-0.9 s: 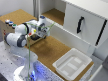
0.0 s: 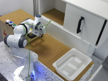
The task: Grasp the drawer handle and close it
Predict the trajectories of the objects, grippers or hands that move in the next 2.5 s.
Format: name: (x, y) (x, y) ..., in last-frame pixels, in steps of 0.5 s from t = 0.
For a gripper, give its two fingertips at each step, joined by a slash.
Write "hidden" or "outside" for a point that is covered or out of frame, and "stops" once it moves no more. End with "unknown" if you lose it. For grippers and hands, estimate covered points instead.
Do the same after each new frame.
wooden drawer with black handle: (29, 34) (26, 32) (23, 30) (22, 30) stops
gripper: (39, 34)/(39, 34) (36, 33)/(36, 33) (32, 32)/(32, 32) (32, 32)/(32, 32) (35, 32)/(35, 32) (38, 31)/(35, 31)

